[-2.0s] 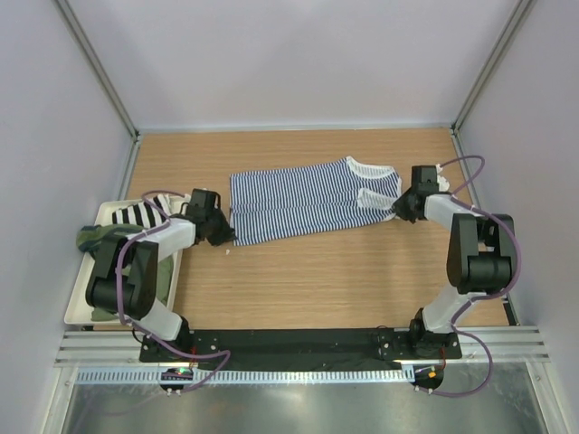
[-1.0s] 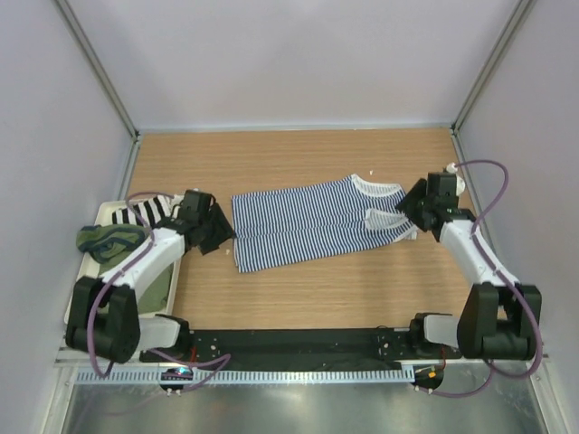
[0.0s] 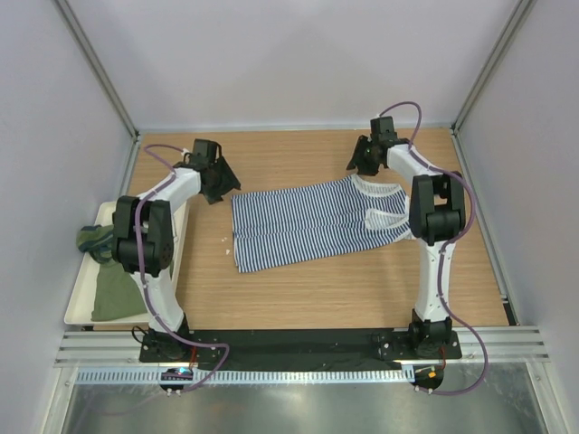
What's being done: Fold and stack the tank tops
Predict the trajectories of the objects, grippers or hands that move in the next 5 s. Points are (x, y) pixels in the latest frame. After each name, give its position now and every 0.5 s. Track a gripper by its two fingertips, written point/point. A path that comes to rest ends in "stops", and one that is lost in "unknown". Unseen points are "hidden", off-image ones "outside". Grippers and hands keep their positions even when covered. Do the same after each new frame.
blue and white striped tank top: (318, 222) (318, 222) (318, 222) (318, 224) (318, 224) (318, 224) (318, 227) (317, 233) (315, 238) stops
robot's left gripper: (224, 199)/(239, 188) (228, 201)/(238, 195) (232, 196)/(233, 196) (228, 200)/(236, 195) (235, 201)/(237, 200) (236, 197)/(236, 197) (235, 204)/(235, 204) (233, 216)/(233, 216) (238, 243)/(239, 242) (227, 256)/(240, 251) (243, 245)/(247, 244)
robot's right gripper: (348, 169)/(357, 173) (350, 176)/(350, 176) (351, 178)/(351, 178) (353, 176)/(353, 176) (353, 178)/(353, 178) (355, 182)/(355, 182) (360, 189)/(360, 189) (369, 198)/(369, 198) (375, 224)/(375, 224) (375, 234)/(385, 241) (378, 228)/(391, 237)

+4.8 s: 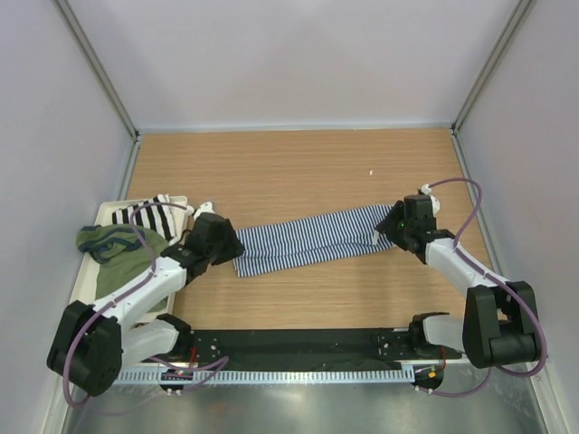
blue and white striped tank top: (315, 240) (315, 239) (316, 237) (316, 234) (318, 231) (321, 227) (321, 226) (321, 226) (322, 228) stops
robot's left gripper: (229, 252)/(243, 247) (242, 260)/(242, 260) (232, 259)/(242, 256) (233, 252)/(238, 250) (265, 275)/(266, 274) (295, 310)/(306, 309) (272, 295)/(287, 291) (282, 285)/(294, 282) (298, 287)/(298, 287) (297, 294)/(298, 294) (282, 287)/(288, 286)
robot's right gripper: (378, 227)/(391, 236) (381, 234)/(393, 243) (390, 236)/(403, 248) (391, 237)/(395, 240) (374, 191)/(374, 191) (341, 166)/(341, 166) (340, 159)/(349, 166) (345, 194)/(353, 200) (342, 192)/(347, 197) (341, 191)/(341, 191) (344, 195)/(352, 202)

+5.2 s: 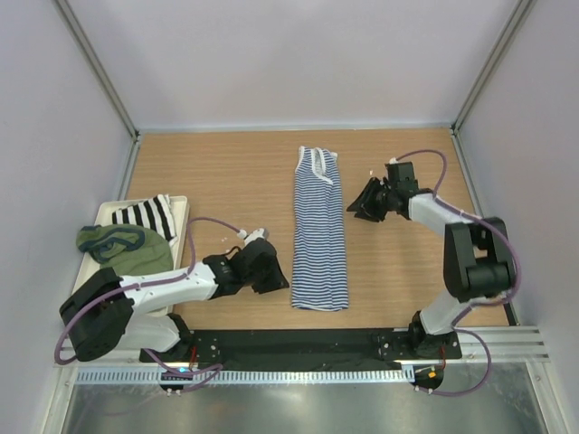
blue and white striped tank top: (319, 231) (319, 231) (319, 231) (319, 231) (319, 230) (319, 221) (319, 204) (321, 198) (322, 195) stops
robot's left gripper: (282, 286)/(288, 284) (285, 301)/(298, 299) (290, 304)/(297, 303) (289, 304)/(298, 303) (297, 299)/(297, 299) (303, 282)/(303, 282) (295, 229)/(296, 229) (296, 213)/(296, 213) (298, 200)/(299, 200) (299, 192)/(299, 192) (293, 195)/(302, 193)
robot's right gripper: (348, 210)/(355, 215) (350, 273)/(362, 279) (344, 301)/(355, 305) (342, 304)/(347, 306) (343, 305)/(343, 305) (341, 277)/(341, 277) (341, 226)/(341, 226) (342, 202)/(342, 202) (340, 192)/(340, 192) (337, 185)/(337, 185) (334, 186)/(340, 189)

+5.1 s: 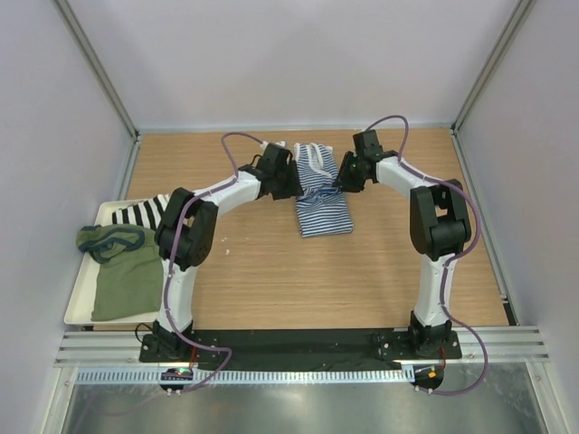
blue and white striped tank top: (322, 192) (322, 192) (322, 192) (325, 197) (332, 209) (335, 215) stops
robot's left gripper: (291, 195)/(303, 193) (280, 190)/(305, 183) (298, 228)/(313, 224) (308, 230)/(309, 230) (291, 255)/(293, 255) (301, 251)/(312, 249) (308, 257)/(315, 256) (315, 258)/(315, 258) (313, 259)/(315, 259) (302, 262)/(317, 261) (309, 264)/(319, 263)
robot's right gripper: (334, 186)/(341, 189) (342, 186)/(356, 192) (345, 221)/(355, 224) (348, 229)/(348, 229) (354, 258)/(358, 259) (346, 228)/(355, 231) (312, 213)/(313, 215) (315, 206)/(315, 206) (323, 197)/(329, 204) (356, 242)/(372, 251) (358, 260)/(368, 265)

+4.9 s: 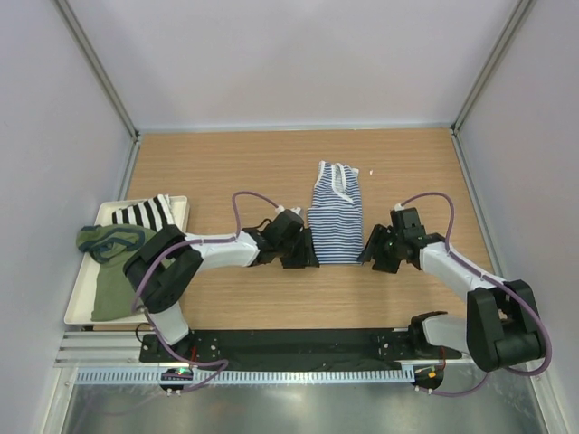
blue and white striped tank top: (336, 215) (336, 215) (333, 224) (332, 237) (330, 251) (330, 249) (330, 244) (324, 234) (312, 224) (303, 220) (299, 220)
robot's left gripper: (306, 266)/(318, 264) (315, 264)/(315, 264) (315, 263)/(316, 263) (325, 292)/(326, 292) (332, 297)/(332, 297) (345, 285)/(345, 285) (329, 259)/(329, 259) (311, 244)/(311, 244) (292, 233)/(292, 233) (273, 225)/(273, 225) (254, 234)/(262, 220)
robot's right gripper: (359, 259)/(373, 266) (360, 264)/(360, 264) (362, 260)/(362, 260) (367, 262)/(367, 262) (371, 259)/(371, 259) (369, 242)/(369, 242) (360, 221)/(360, 221) (329, 202)/(329, 202) (305, 188)/(305, 188) (286, 183)/(286, 183) (284, 179)/(298, 184)

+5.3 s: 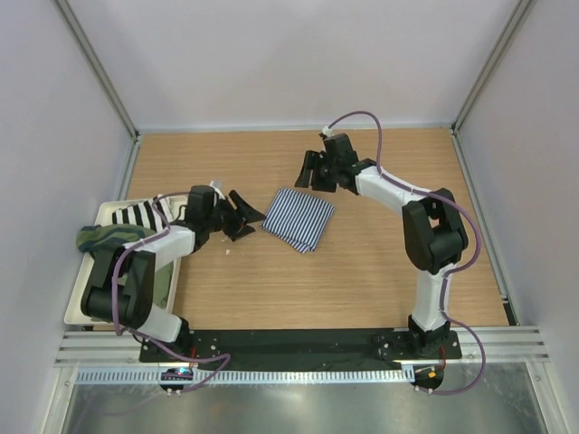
blue and white striped tank top: (299, 220) (302, 219) (342, 211) (407, 197) (413, 197) stops
green tank top with navy trim: (127, 269) (127, 269) (127, 269) (127, 269) (127, 267) (129, 263) (174, 232) (249, 177) (311, 219) (300, 241) (299, 245)
robot's left gripper: (255, 228)/(264, 217) (243, 227)/(255, 217) (230, 230)/(243, 219) (183, 232)/(205, 208) (136, 268)/(149, 241) (149, 274)/(152, 266) (144, 227)/(144, 226) (243, 160)/(243, 160) (254, 192)/(276, 182) (230, 223)/(260, 214) (252, 214)/(275, 211)
robot's right gripper: (297, 185)/(312, 188) (300, 201)/(313, 199) (361, 194)/(361, 194) (427, 201)/(445, 225) (428, 199)/(446, 224) (419, 200)/(436, 224) (412, 197)/(429, 219) (404, 194)/(420, 214) (392, 196)/(410, 213) (362, 229)/(380, 237) (377, 242)/(378, 243)

